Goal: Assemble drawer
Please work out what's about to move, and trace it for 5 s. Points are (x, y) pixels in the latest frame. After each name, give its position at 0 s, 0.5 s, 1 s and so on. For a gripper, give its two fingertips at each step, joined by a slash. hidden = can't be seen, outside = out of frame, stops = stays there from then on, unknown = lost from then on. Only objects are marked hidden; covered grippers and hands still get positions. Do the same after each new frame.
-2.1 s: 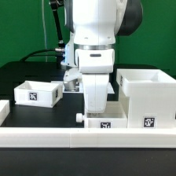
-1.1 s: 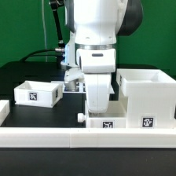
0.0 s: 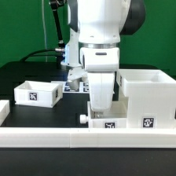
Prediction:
white drawer with knob: (109, 120) (109, 120) (109, 120) (109, 120) (109, 120) (110, 120) (112, 120) (113, 120) (113, 120) (115, 120) (116, 120)
gripper: (98, 117)/(97, 111) (97, 105)/(95, 96) (73, 97)/(74, 89) (66, 103)/(67, 94) (56, 115)/(58, 103) (66, 123)/(68, 110) (78, 124)/(79, 113) (89, 125)/(87, 113) (89, 126)/(88, 115) (90, 127)/(89, 115) (90, 127)/(88, 116)

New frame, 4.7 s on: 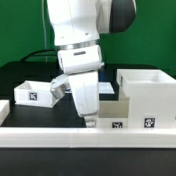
white drawer with knob: (115, 120) (116, 120) (132, 120) (138, 119) (141, 119) stops
gripper: (90, 127)/(88, 116) (92, 128)/(90, 117) (109, 127)/(103, 116) (115, 128)/(109, 117) (107, 128)/(101, 116) (71, 111)/(71, 103) (60, 97)/(63, 91) (58, 99)/(66, 93) (43, 95)/(63, 91) (40, 94)/(64, 90) (31, 83)/(58, 82)

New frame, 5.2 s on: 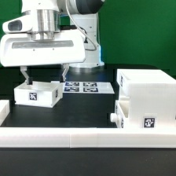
white drawer with knob and side rails: (39, 94) (39, 94) (39, 94) (39, 94) (38, 94) (39, 94) (45, 94) (65, 90) (64, 91) (70, 93) (75, 95)
gripper: (32, 84)/(58, 82) (41, 82)/(67, 81) (42, 86)/(66, 87) (42, 91)/(65, 91) (40, 96)/(62, 97) (55, 97)/(57, 97) (63, 96)/(65, 96) (81, 92)/(82, 92) (80, 92)/(81, 92) (78, 92)/(80, 92) (78, 93)/(78, 93)

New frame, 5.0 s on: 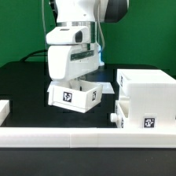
white drawer with knob and side rails: (75, 95) (86, 95) (84, 95) (71, 96) (79, 99) (82, 99) (88, 99) (93, 98) (98, 98) (102, 99) (102, 99)
gripper: (78, 93)/(78, 93) (78, 93)/(78, 93) (76, 93)/(76, 93) (63, 95)/(63, 94) (73, 96)/(74, 95) (75, 96)/(76, 96) (85, 94)/(85, 94) (87, 94)/(87, 94) (89, 95)/(89, 94) (90, 95)/(90, 95) (90, 96)/(90, 96)

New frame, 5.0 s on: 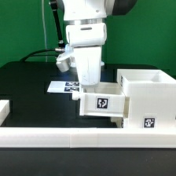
white drawer with knob and side rails: (102, 99) (106, 100) (106, 100) (106, 100) (106, 100) (106, 100) (106, 101) (106, 101) (105, 101) (104, 101) (107, 102)
gripper: (90, 96)/(90, 96) (94, 96)/(94, 96) (94, 97)/(94, 96) (95, 97)/(95, 96) (95, 97)/(95, 97) (95, 97)/(95, 97) (94, 99)/(94, 98) (94, 99)/(93, 98) (92, 99)/(92, 98) (92, 99)/(92, 98) (95, 99)/(95, 98)

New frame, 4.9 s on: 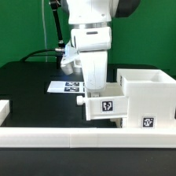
white drawer with knob and side rails: (106, 101) (108, 102) (109, 102) (95, 110) (83, 116) (81, 118) (81, 118) (81, 117) (81, 115) (84, 109) (87, 102)
gripper: (95, 99)/(94, 98) (97, 99)/(97, 98) (96, 100)/(96, 99) (96, 101)/(95, 98) (96, 99)/(94, 91) (75, 102)/(74, 93) (72, 108)/(71, 98) (75, 116)/(73, 105) (73, 113)/(73, 109) (73, 110)/(73, 109) (78, 95)/(78, 94)

